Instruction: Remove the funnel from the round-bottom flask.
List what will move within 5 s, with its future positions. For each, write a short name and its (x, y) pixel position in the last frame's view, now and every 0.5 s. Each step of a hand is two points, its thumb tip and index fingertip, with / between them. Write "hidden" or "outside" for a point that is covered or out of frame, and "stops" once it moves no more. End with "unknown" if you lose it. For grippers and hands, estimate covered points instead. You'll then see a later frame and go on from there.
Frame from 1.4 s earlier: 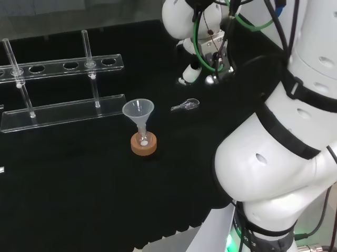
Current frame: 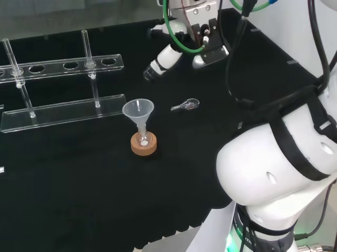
white robot hand: (148, 77)/(150, 35) (141, 85)/(140, 42) (134, 93)/(130, 50) (130, 103)/(124, 61) (126, 112)/(119, 72) (125, 120)/(116, 81) (126, 126)/(116, 89) (129, 127)/(120, 92) (129, 128)/(120, 93) (129, 129)/(121, 95) (132, 129)/(125, 98)

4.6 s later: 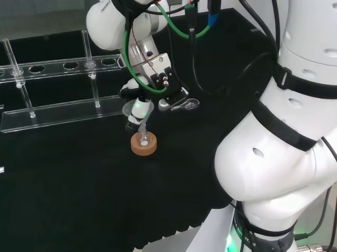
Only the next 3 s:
translucent plastic funnel: (140, 115) (140, 115) (140, 116) (140, 112) (140, 108) (141, 104) (140, 96)
white robot hand: (130, 129)/(121, 96) (133, 129)/(126, 99) (137, 129)/(130, 101) (138, 125)/(130, 97) (140, 121)/(131, 94) (141, 117)/(132, 90) (140, 109)/(131, 81)

